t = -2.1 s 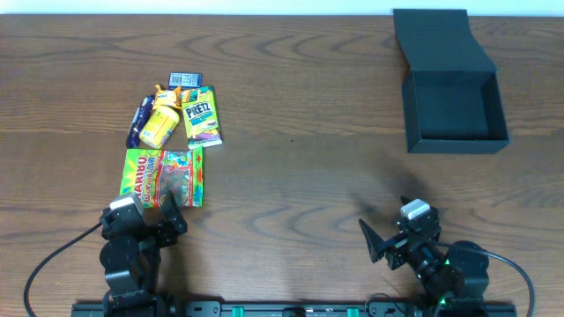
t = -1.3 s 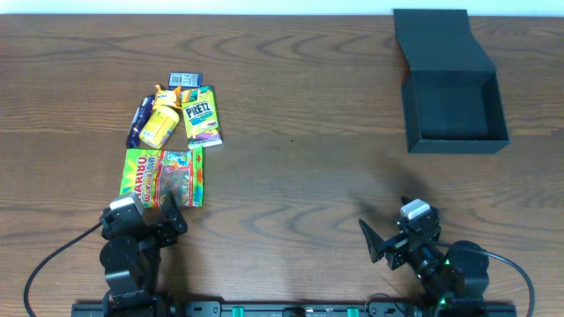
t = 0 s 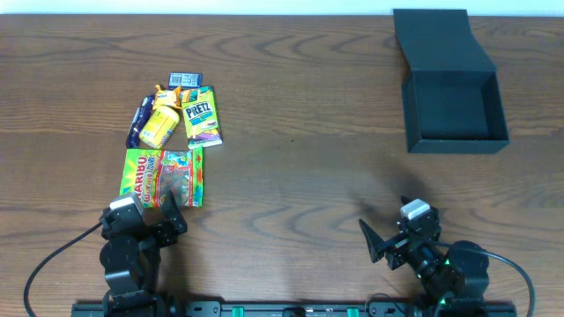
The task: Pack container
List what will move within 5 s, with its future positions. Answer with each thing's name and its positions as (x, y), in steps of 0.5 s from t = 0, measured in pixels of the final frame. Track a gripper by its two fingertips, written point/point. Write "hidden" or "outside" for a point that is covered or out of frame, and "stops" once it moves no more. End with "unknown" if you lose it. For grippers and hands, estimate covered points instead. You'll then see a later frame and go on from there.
black box with open lid: (449, 85) (449, 85) (449, 85) (449, 85) (449, 85) (449, 85) (449, 85) (433, 87) (364, 96) (316, 115) (304, 113)
right gripper: (360, 220)/(403, 196) (364, 210)/(400, 195) (368, 199)/(396, 193) (371, 181)/(394, 183) (372, 133)/(399, 137) (388, 102)/(414, 102) (394, 117)/(414, 119) (381, 123)/(395, 125) (317, 141)/(330, 141) (265, 166)/(278, 165) (248, 161)/(263, 163)

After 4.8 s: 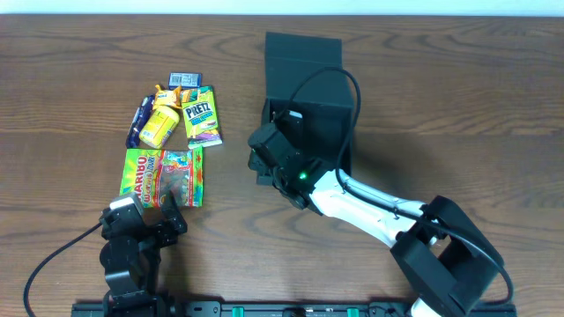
right gripper: (252, 163)/(265, 164) (241, 159)/(260, 161) (286, 149)/(304, 152) (332, 145)/(348, 149) (330, 158)/(346, 161) (330, 159)/(346, 160) (322, 160)/(344, 160) (331, 157)/(350, 158) (354, 173)/(371, 176) (381, 214)/(404, 219) (392, 231)/(417, 236)

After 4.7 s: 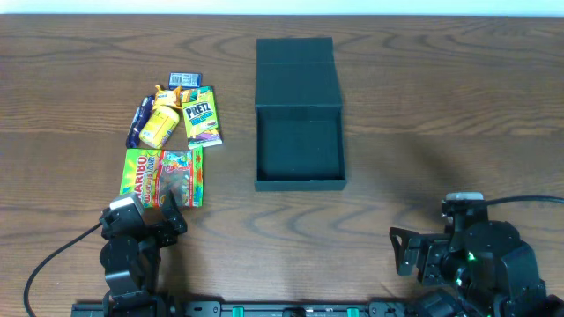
left gripper: (168, 191)/(117, 199) (170, 189)/(119, 197) (172, 187)/(120, 196) (168, 164)/(121, 164) (163, 136)/(121, 126) (157, 150)/(136, 123) (145, 203)/(164, 148) (146, 196)/(162, 147) (145, 189)/(160, 149) (150, 190)/(162, 152) (150, 197)/(163, 159)

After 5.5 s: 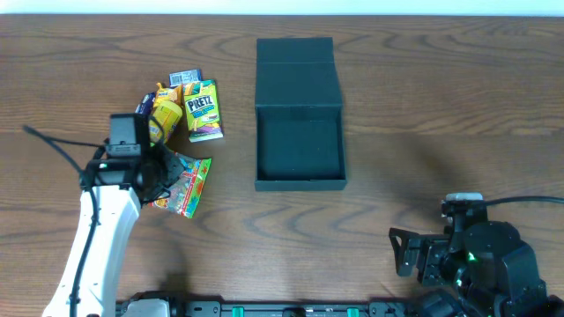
Haribo candy bag: (171, 178) (171, 178) (170, 179) (170, 181) (171, 184) (171, 187) (184, 163) (225, 115) (266, 123) (279, 139) (286, 144)
left gripper: (156, 194)/(174, 157) (155, 203)/(181, 156) (154, 205)/(179, 155) (155, 201)/(174, 159) (157, 196)/(170, 165) (158, 191)/(166, 171) (173, 168)/(181, 152) (218, 119)/(218, 101) (262, 124)/(265, 105) (273, 137)/(280, 120) (279, 141)/(286, 124)

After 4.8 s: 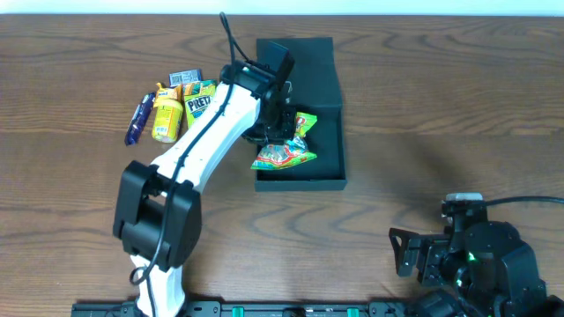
left gripper: (279, 141)/(285, 124) (279, 142)/(287, 124) (277, 137)/(292, 123) (275, 135)/(296, 125) (274, 139)/(293, 131) (272, 130)/(292, 123) (242, 116)/(257, 105) (192, 105)/(198, 86) (155, 99)/(150, 75) (175, 111)/(148, 97) (183, 117)/(148, 110)

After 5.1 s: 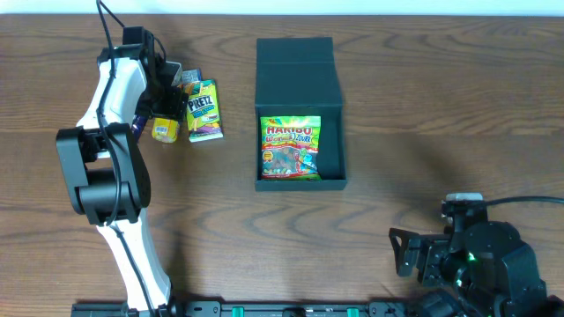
small yellow bottle: (167, 121) (167, 121) (169, 114) (174, 95) (308, 107) (335, 140) (331, 154) (328, 160) stops
left gripper: (182, 117)/(149, 111) (179, 121)/(153, 117) (181, 112)/(156, 109) (187, 90)/(161, 87) (321, 107)/(295, 103) (350, 138)/(323, 135) (347, 151)/(320, 148) (355, 156)/(316, 151) (334, 135)/(296, 133) (249, 80)/(216, 94) (183, 57)/(156, 94)

